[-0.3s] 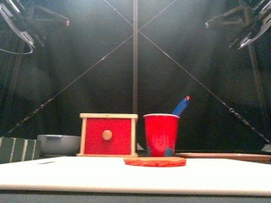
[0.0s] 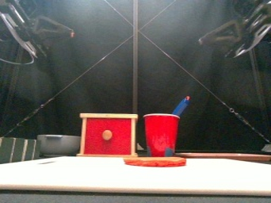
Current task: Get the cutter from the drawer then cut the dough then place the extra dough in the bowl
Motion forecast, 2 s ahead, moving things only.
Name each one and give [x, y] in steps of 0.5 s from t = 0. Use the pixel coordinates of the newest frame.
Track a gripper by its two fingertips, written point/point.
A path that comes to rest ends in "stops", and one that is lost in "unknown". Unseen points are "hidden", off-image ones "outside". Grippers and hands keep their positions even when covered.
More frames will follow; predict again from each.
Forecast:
left gripper: [72, 32]/[72, 36] [93, 70]/[92, 76] [111, 104]/[106, 114] [116, 123]/[104, 139] [115, 134]/[108, 142]
right gripper: [199, 40]/[201, 44] [142, 81]/[145, 84] [97, 114]/[102, 116] stops

